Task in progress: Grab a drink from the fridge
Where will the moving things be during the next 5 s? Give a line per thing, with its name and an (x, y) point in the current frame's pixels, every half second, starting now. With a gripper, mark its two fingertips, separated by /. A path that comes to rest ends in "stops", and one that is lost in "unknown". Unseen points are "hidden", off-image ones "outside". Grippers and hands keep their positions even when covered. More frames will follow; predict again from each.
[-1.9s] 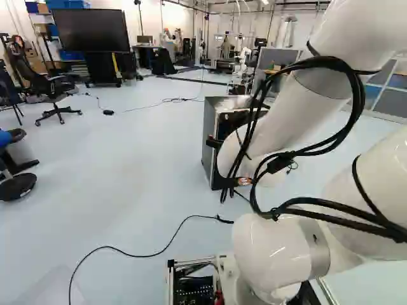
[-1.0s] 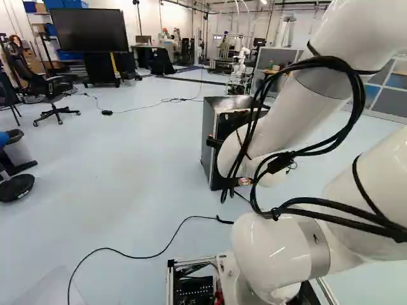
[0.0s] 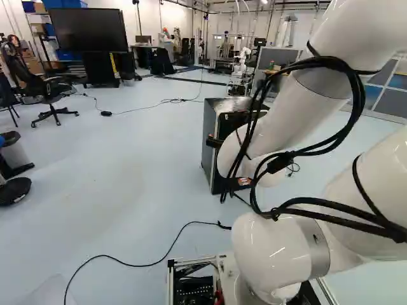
black mini fridge door: (243, 154) (244, 157) (245, 161) stops
robot gripper: (209, 137)/(237, 133) (209, 136)/(237, 133) (209, 136)/(237, 133) (209, 136)/(237, 133) (207, 135)/(235, 133) (203, 135)/(231, 133) (202, 137)/(229, 131) (207, 141)/(229, 130) (216, 148)/(231, 131) (223, 154)/(231, 135) (223, 156)/(228, 135)

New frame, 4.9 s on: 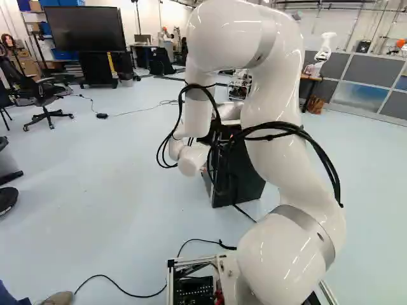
black mini fridge door: (245, 163) (245, 163) (245, 163) (245, 163) (245, 163) (245, 163) (245, 163) (247, 167) (250, 170) (255, 175) (262, 180)
robot gripper: (223, 156)/(229, 135) (221, 156)/(226, 136) (221, 156)/(225, 136) (222, 155)/(226, 135) (223, 155)/(227, 135) (225, 154)/(229, 135) (227, 154)/(231, 134) (231, 158)/(236, 138) (236, 162)/(240, 141) (242, 169)/(248, 148) (252, 177)/(257, 155)

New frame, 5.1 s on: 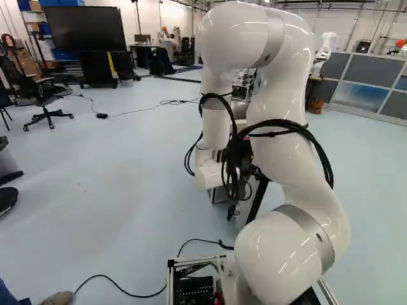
black mini fridge door: (264, 180) (272, 183) (275, 184) (279, 184) (283, 185) (287, 185) (293, 184) (299, 183) (304, 181) stops
robot gripper: (254, 179)/(259, 156) (267, 184)/(273, 160) (273, 183)/(279, 159) (282, 180)/(287, 157) (293, 179)/(298, 155) (304, 178)/(309, 154) (318, 177)/(322, 152) (333, 177)/(336, 152) (347, 178)/(346, 152) (351, 178)/(349, 152) (352, 177)/(350, 152)

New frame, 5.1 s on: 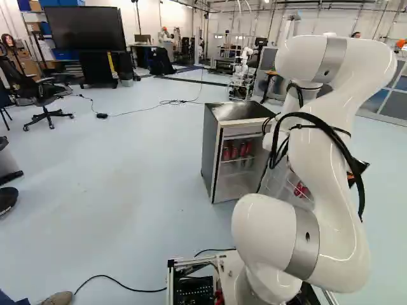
robot gripper: (352, 177)/(350, 152) (349, 172)/(346, 148) (338, 168)/(338, 145) (320, 163)/(326, 143) (297, 158)/(311, 143) (273, 154)/(292, 143) (249, 150)/(271, 143) (225, 146)/(249, 142) (225, 148)/(248, 145) (225, 151)/(247, 147) (226, 154)/(247, 151)

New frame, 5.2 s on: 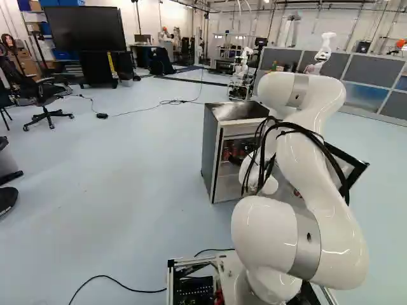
robot gripper: (226, 156)/(247, 152) (225, 158)/(245, 154) (227, 158)/(247, 154) (226, 159)/(247, 155) (225, 161)/(245, 156) (223, 161)/(243, 156) (222, 159)/(242, 155) (222, 157)/(241, 153) (221, 157)/(240, 152) (222, 156)/(239, 152) (225, 154)/(237, 151)

